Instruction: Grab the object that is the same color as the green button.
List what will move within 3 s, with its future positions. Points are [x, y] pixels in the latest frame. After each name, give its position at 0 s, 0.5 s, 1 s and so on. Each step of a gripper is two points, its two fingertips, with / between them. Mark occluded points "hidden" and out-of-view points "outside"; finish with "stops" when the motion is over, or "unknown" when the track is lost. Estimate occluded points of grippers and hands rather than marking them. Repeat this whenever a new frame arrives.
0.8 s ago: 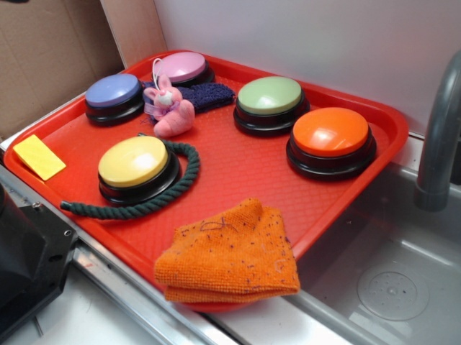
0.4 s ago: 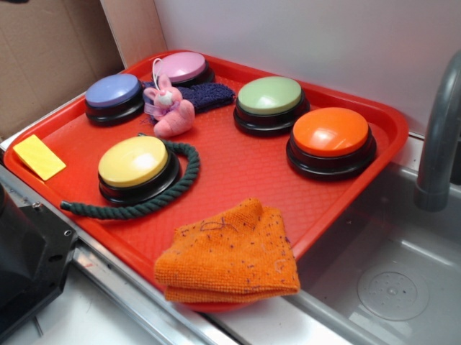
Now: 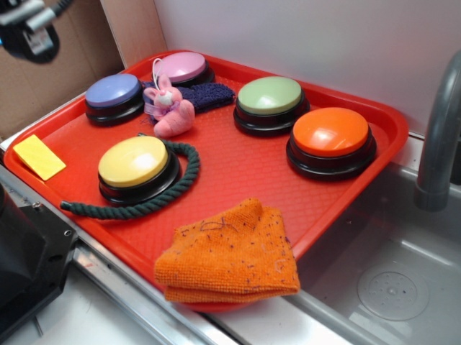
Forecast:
dark green rope: [147, 189] [147, 189] [147, 189] [147, 189] [150, 188] [152, 185] [161, 171]
yellow button: [138, 171] [138, 171] [138, 171] [138, 171] [143, 167] [146, 167] [148, 165]
robot's right gripper: [14, 45]/[49, 57] [63, 114]/[99, 129] [87, 167]/[124, 188] [95, 191]/[133, 214] [111, 210]/[145, 232] [121, 216]/[143, 231] [127, 205]/[140, 214]

